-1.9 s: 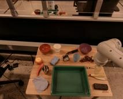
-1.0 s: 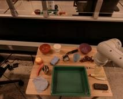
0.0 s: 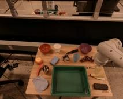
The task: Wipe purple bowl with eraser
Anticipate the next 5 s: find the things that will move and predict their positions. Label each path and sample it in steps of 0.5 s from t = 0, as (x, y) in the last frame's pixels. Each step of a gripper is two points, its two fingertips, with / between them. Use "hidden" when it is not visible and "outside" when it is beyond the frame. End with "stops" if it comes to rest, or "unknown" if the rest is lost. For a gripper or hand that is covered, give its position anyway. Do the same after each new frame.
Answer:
robot's right gripper: (95, 71)/(91, 57) (102, 73)/(99, 59) (107, 79)/(103, 64) (107, 79)/(103, 64) (110, 84)/(105, 68) (108, 86)/(104, 70) (109, 91)/(104, 75) (111, 92)/(107, 77) stops

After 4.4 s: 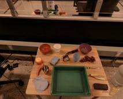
robot's right gripper: (111, 92)/(106, 77) (111, 92)/(107, 77) (111, 92)/(107, 77) (111, 92)/(107, 77) (111, 92)/(107, 77) (111, 93)/(106, 77) (108, 93)/(104, 78) (106, 93)/(102, 78) (106, 95)/(102, 80) (106, 96)/(101, 81) (104, 95)/(101, 82)

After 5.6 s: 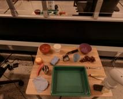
black rectangular eraser: (101, 88) (103, 86) (104, 83) (102, 78) (100, 74) (98, 67) (95, 59) (95, 57) (93, 54) (90, 51) (90, 50)
robot's right gripper: (102, 88)/(101, 85) (104, 86)/(103, 83) (106, 81)/(105, 78) (101, 72)/(100, 69) (101, 72)/(100, 69) (100, 70)/(100, 67) (96, 58)/(96, 55) (96, 55)/(95, 53) (94, 54)/(93, 51) (90, 50)/(90, 47) (91, 49)/(91, 47)

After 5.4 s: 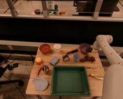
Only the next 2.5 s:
black rectangular eraser: (90, 50) (90, 49) (89, 47) (86, 46) (85, 46) (84, 46)
robot's right gripper: (91, 50)/(91, 47) (90, 48)/(91, 46) (90, 46)/(90, 44) (86, 45)/(87, 43) (83, 44)/(83, 42) (83, 46)/(84, 44)

